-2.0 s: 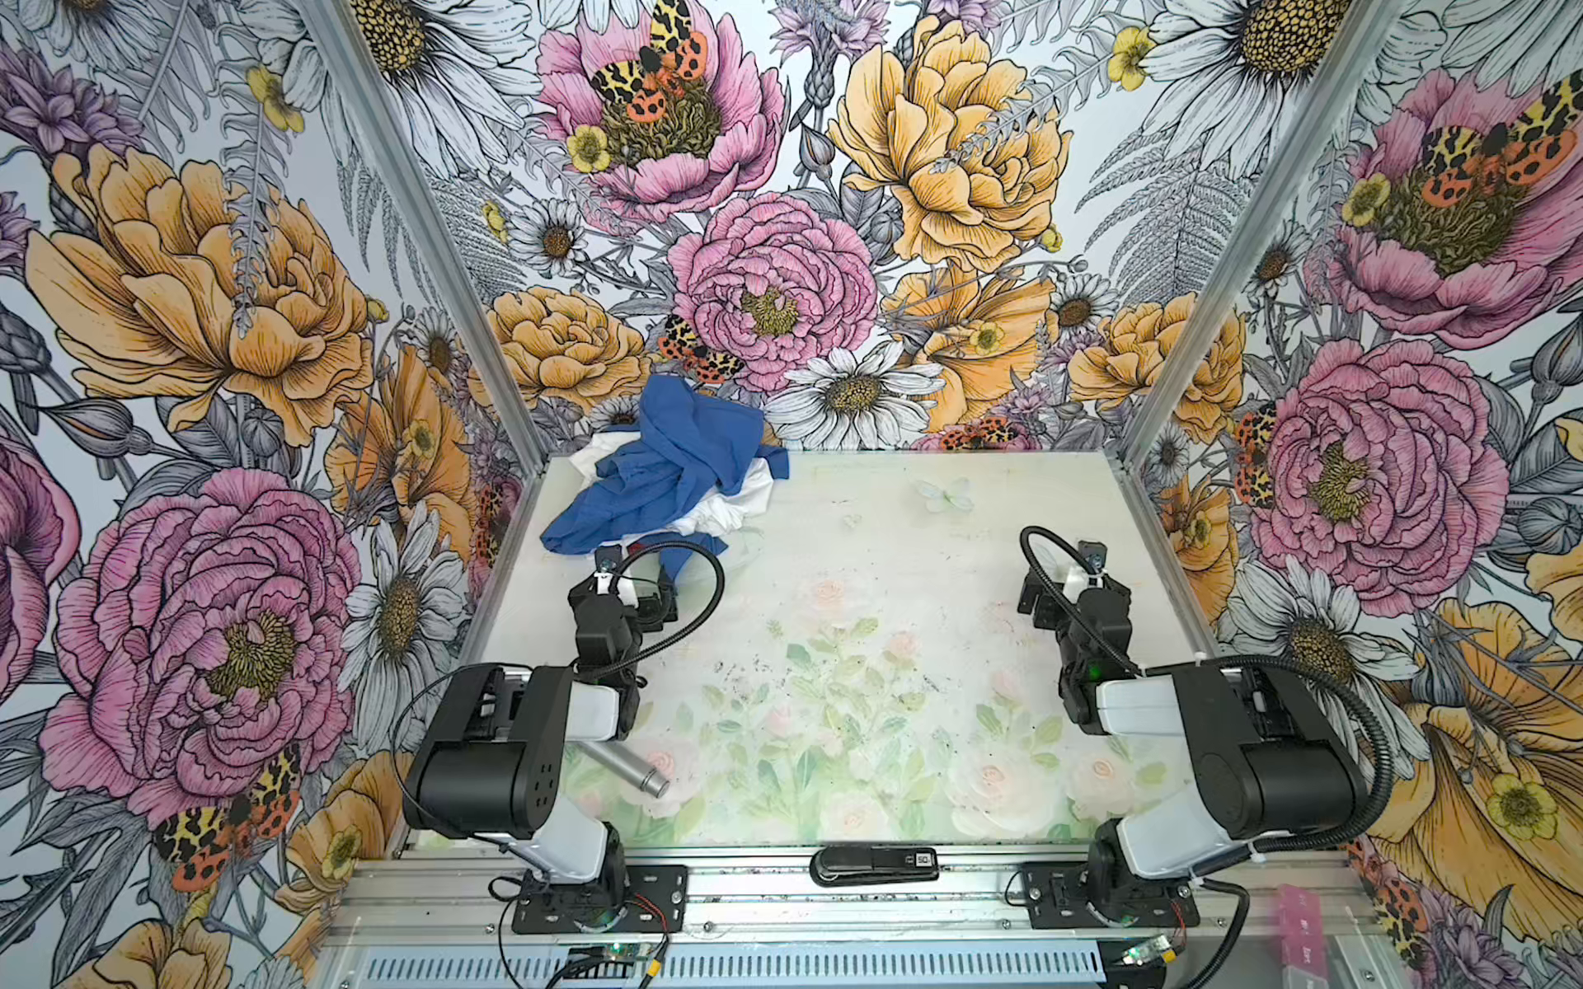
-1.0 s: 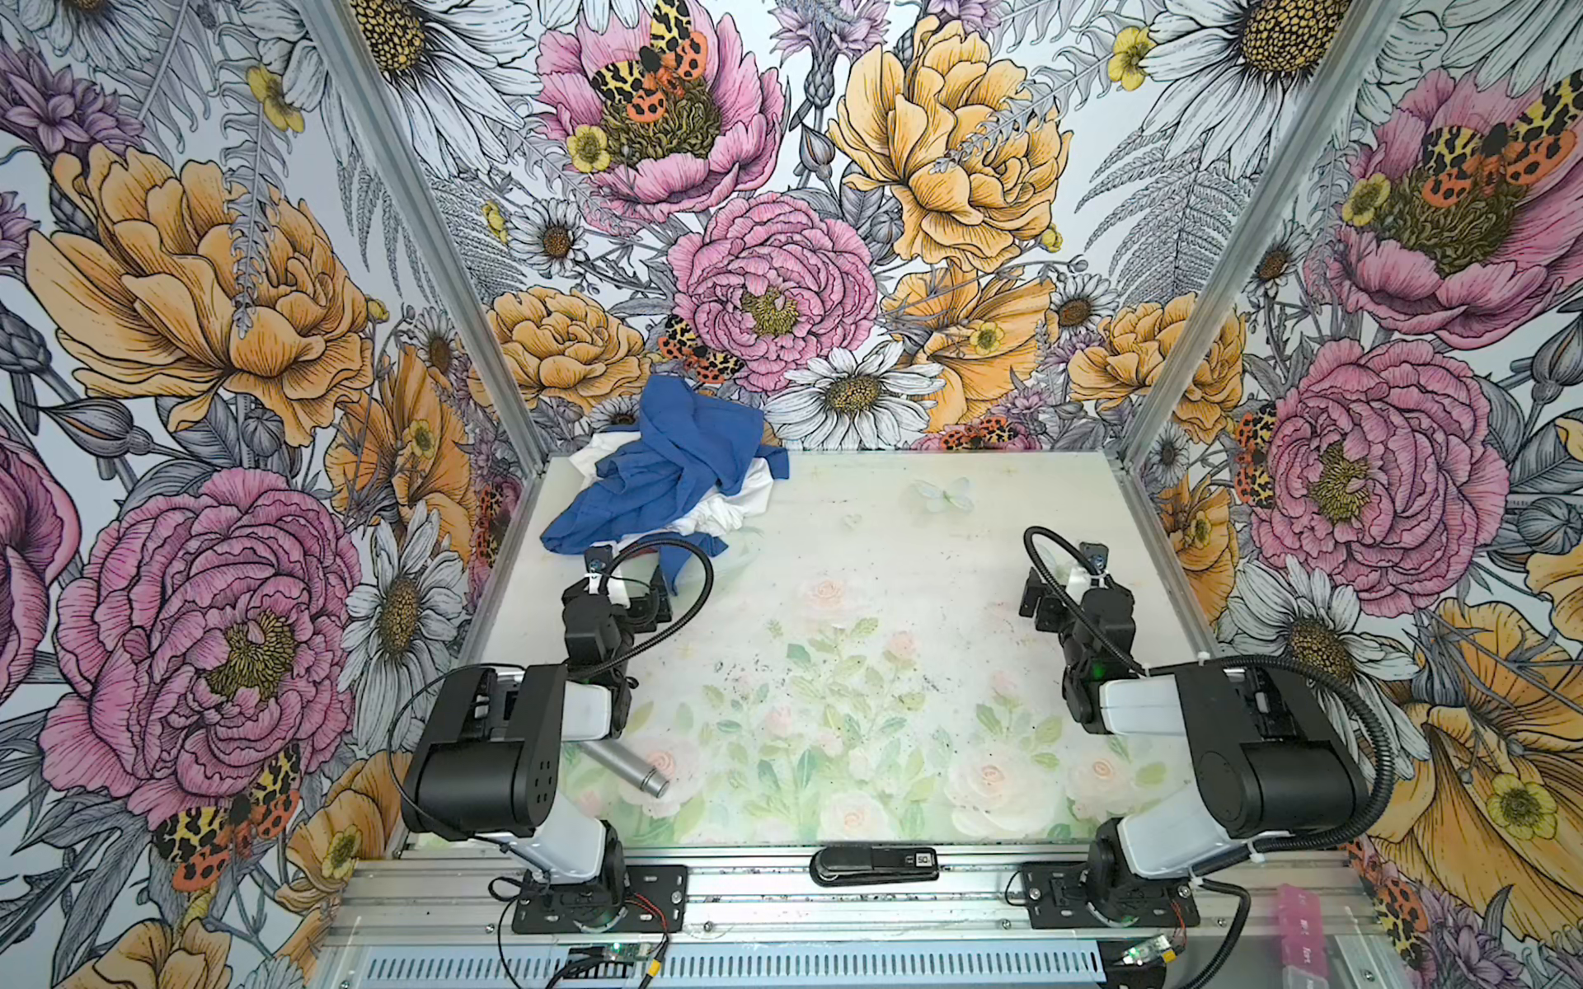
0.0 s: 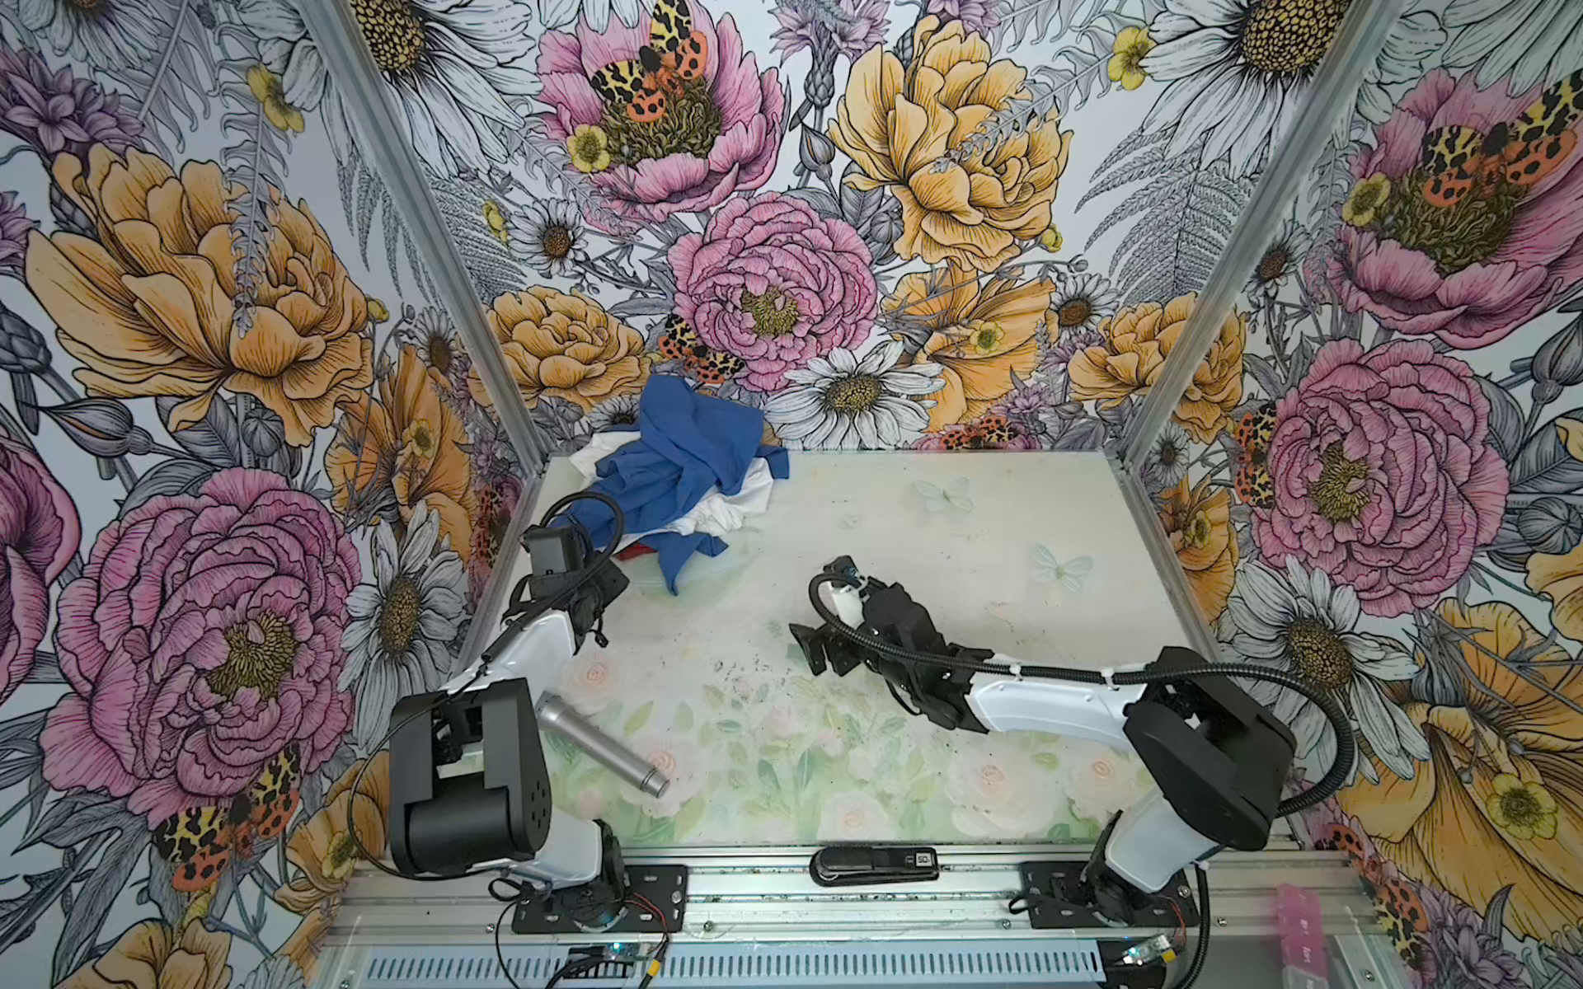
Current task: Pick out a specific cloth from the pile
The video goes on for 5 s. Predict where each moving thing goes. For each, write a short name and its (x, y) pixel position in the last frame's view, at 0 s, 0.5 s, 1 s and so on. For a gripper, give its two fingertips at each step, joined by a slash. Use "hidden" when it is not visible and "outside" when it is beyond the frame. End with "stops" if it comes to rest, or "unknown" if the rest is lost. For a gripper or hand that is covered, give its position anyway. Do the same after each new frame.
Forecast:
red cloth: (631, 532) (631, 532) hidden hidden hidden (611, 519) (642, 488) (761, 465) (861, 563) (836, 589) (836, 593)
robot's left gripper: (596, 587)/(613, 571) (638, 585)/(645, 575) (634, 570)/(642, 557) (637, 554)/(638, 552) (615, 537)/(616, 536) (596, 469)/(596, 468) (598, 301)/(600, 300) (883, 216)/(885, 217) (881, 415)/(882, 415) (733, 474)/(801, 495) (756, 513)/(812, 539)
robot's right gripper: (794, 623)/(845, 590) (789, 619)/(841, 585) (794, 614)/(846, 580) (808, 602)/(860, 571) (811, 599)/(863, 569) (813, 599)/(865, 570) (834, 587)/(887, 566) (931, 560)/(992, 566) (960, 556)/(1022, 570) (933, 551)/(989, 564) (950, 545)/(1001, 562)

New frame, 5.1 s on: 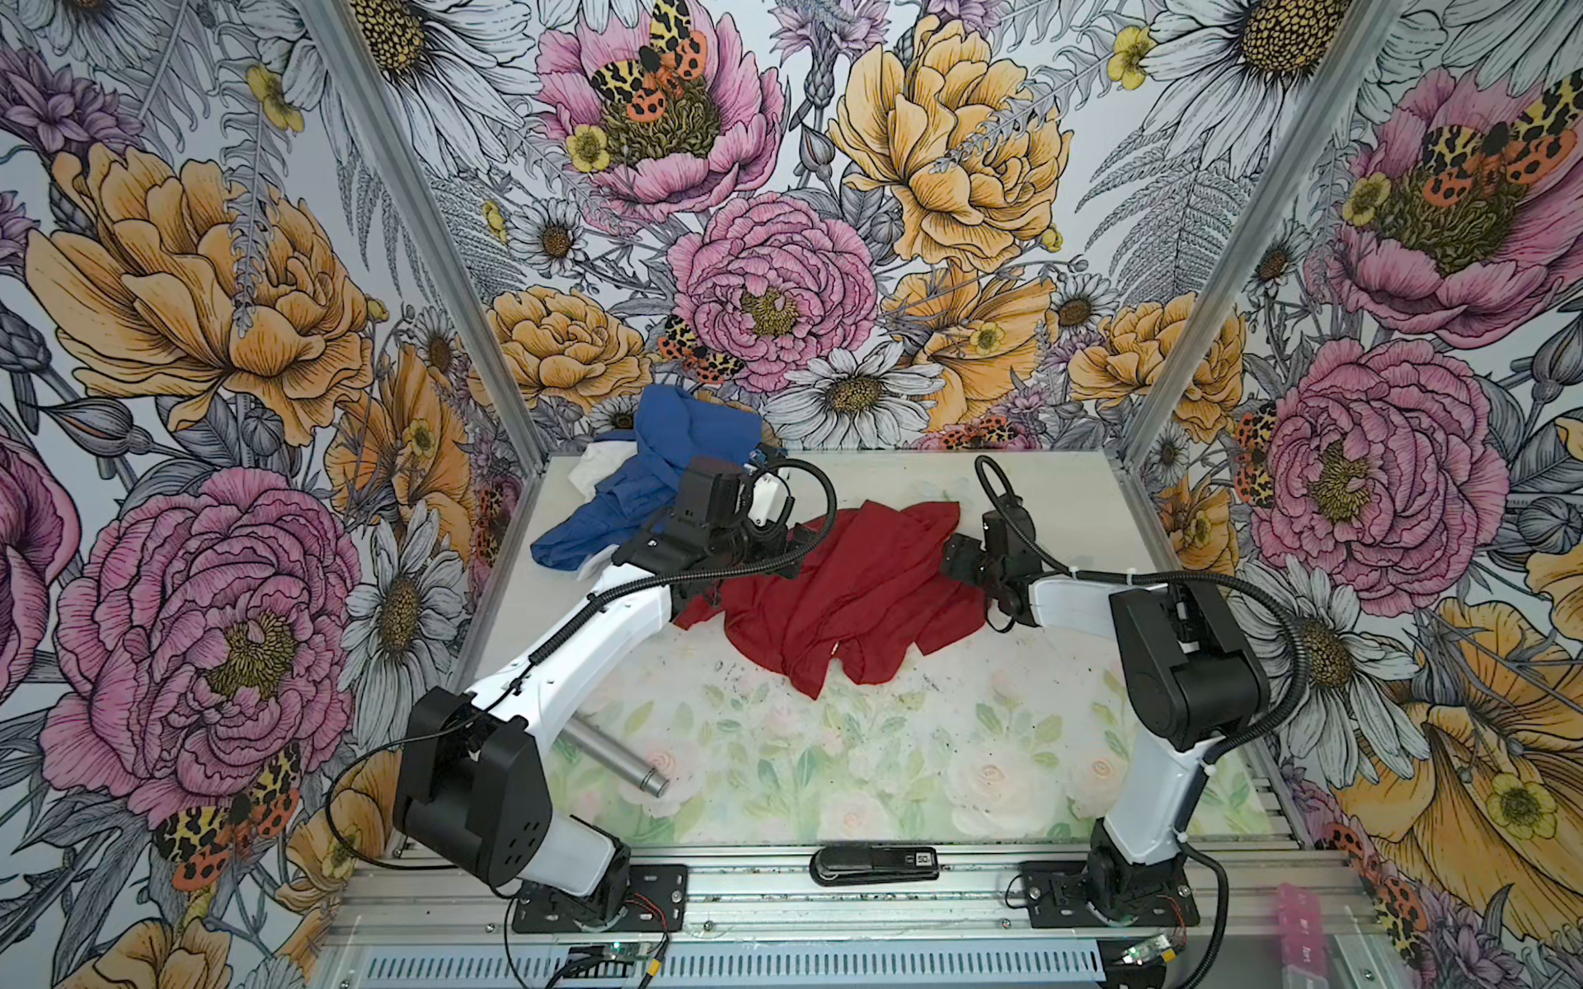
red cloth: (836, 593) (886, 563) (1014, 494) (1039, 475) (1019, 492) (989, 477) (950, 480) (993, 508) (1004, 533) (989, 552) (986, 554)
robot's left gripper: (757, 512)/(812, 537) (712, 482)/(767, 490) (711, 476)/(763, 484) (706, 476)/(758, 483) (703, 475)/(755, 481) (682, 469)/(733, 471) stops
robot's right gripper: (945, 547)/(989, 562) (966, 534)/(968, 535) (1107, 288)/(1110, 289) (1019, 370)/(1022, 371) (1052, 363)/(1055, 364) (979, 346)/(981, 347) (968, 350)/(971, 351) (1067, 386)/(1070, 386) (947, 441)/(949, 441) (1027, 521)/(1029, 521) (1005, 515)/(1057, 520)

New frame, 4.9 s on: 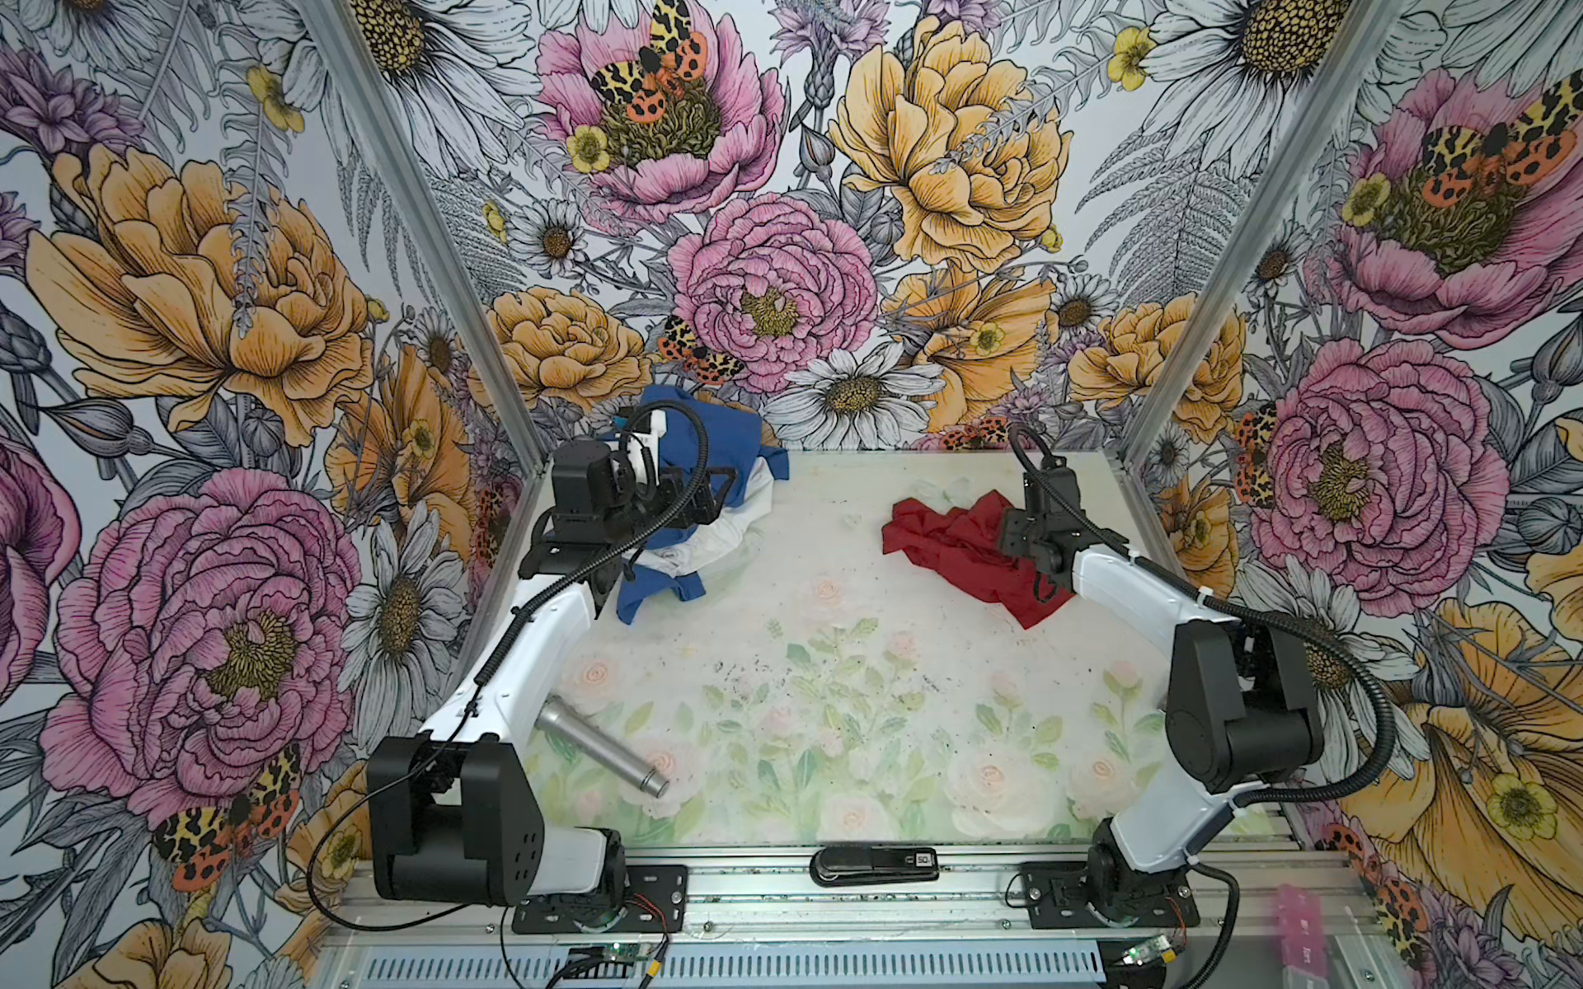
robot's left gripper: (682, 471)/(732, 472) (687, 474)/(736, 475) (706, 510)/(750, 498) stops
robot's right gripper: (1009, 525)/(1052, 531) (915, 481)/(967, 472) (892, 522)/(925, 512) (887, 532)/(909, 524) (897, 545)/(899, 544) (924, 485)/(926, 484) (1070, 544)/(1072, 544) (1055, 564)/(1062, 565) (1049, 523)/(1086, 529) (969, 535)/(1007, 542) (996, 508)/(1032, 519)

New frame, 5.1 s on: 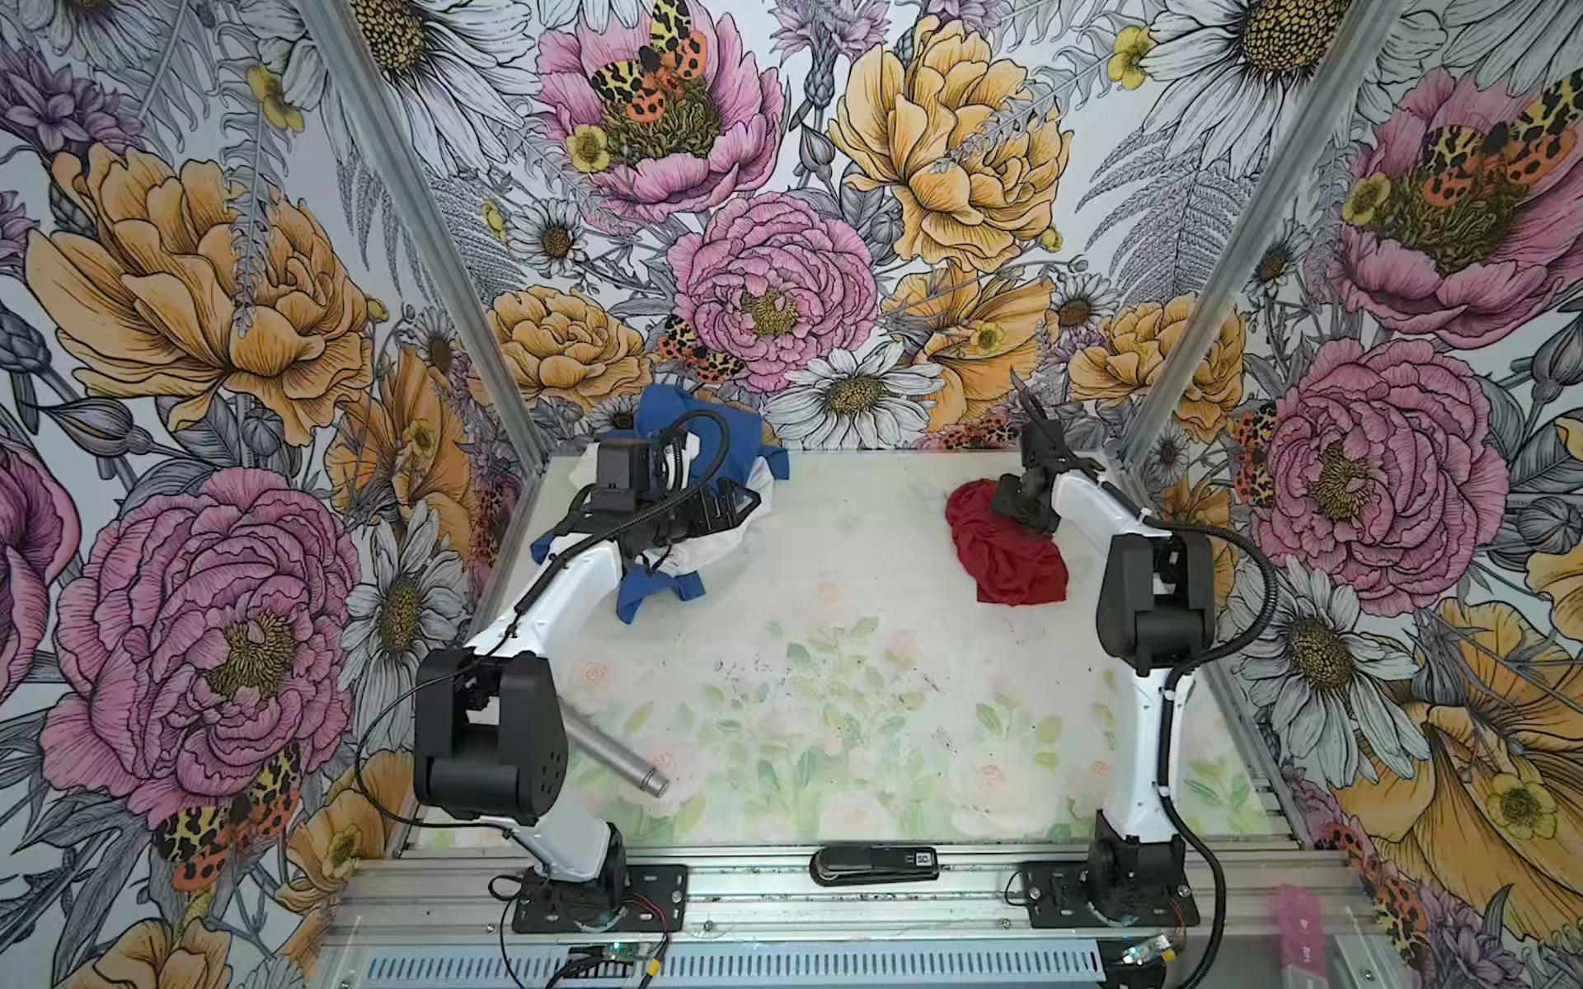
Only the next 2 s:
robot's left gripper: (714, 512)/(757, 500) (709, 510)/(752, 498) (662, 483)/(720, 481) (574, 611)/(642, 594) (580, 593)/(643, 579)
robot's right gripper: (1002, 506)/(1037, 517) (1007, 475)/(1045, 483) (1051, 496)/(1097, 507) (1074, 592)/(1121, 603) (1057, 592)/(1102, 601)

